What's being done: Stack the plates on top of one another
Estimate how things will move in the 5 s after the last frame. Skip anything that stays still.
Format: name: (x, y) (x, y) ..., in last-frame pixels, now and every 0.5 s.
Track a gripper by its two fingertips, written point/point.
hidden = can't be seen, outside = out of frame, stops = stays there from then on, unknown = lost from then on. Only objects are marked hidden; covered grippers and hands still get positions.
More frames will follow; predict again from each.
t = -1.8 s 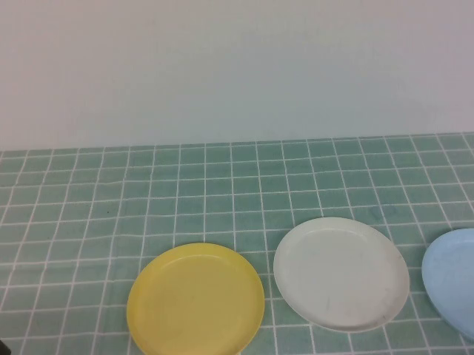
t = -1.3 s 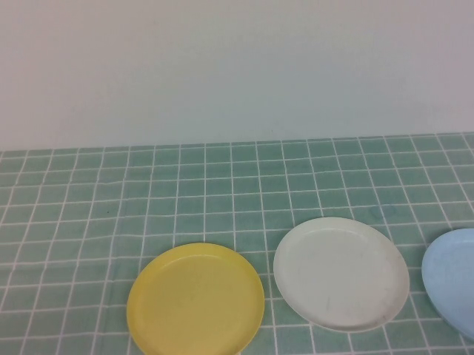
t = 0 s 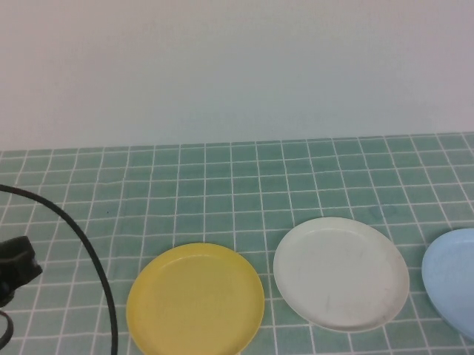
yellow plate: (196, 302) (196, 302) (196, 302) (194, 306) (194, 308) (207, 305) (211, 305) (211, 305) (236, 292) (300, 257) (358, 234)
white plate: (341, 274) (341, 274) (341, 274) (341, 274) (341, 274) (341, 274) (341, 274) (341, 274) (346, 272) (351, 271) (355, 270)
robot's left gripper: (29, 250)/(29, 250) (75, 293)/(82, 291) (90, 291)/(118, 281) (118, 305)/(143, 302) (127, 307)/(147, 305) (156, 251)/(156, 251) (143, 260)/(166, 260) (151, 274)/(170, 274) (156, 278)/(156, 278) (215, 186)/(215, 186) (291, 228)/(291, 228)

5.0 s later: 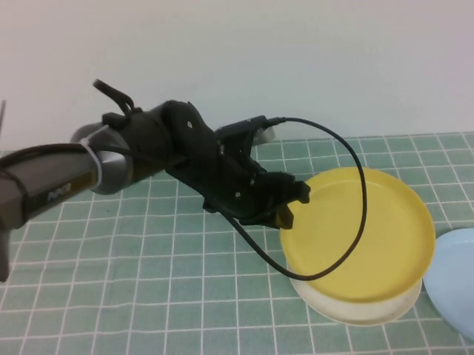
yellow plate: (358, 234) (356, 253) (355, 268) stops
robot's left gripper: (291, 228)/(291, 228) (292, 230)/(298, 230) (287, 100)/(288, 100) (279, 35)/(280, 35) (89, 38)/(89, 38) outside outside outside stops

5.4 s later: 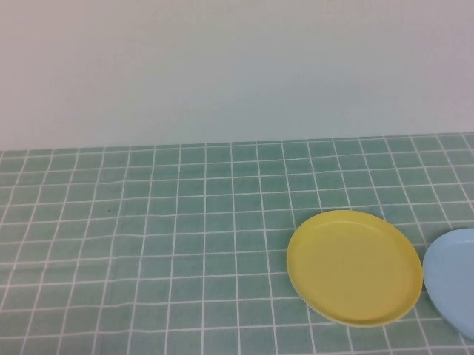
blue plate: (473, 285) (473, 285) (473, 285) (473, 285) (473, 286) (473, 267) (454, 230) (406, 230) (371, 254) (358, 263) (356, 266)
robot's right gripper: outside outside outside outside outside outside outside (469, 229)/(470, 229) (421, 243)/(422, 243) (406, 252)/(426, 250) (436, 181)/(439, 180)

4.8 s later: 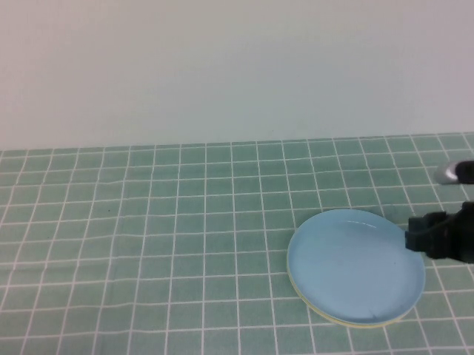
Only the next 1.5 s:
robot's right gripper: (410, 227)/(433, 225) outside outside outside

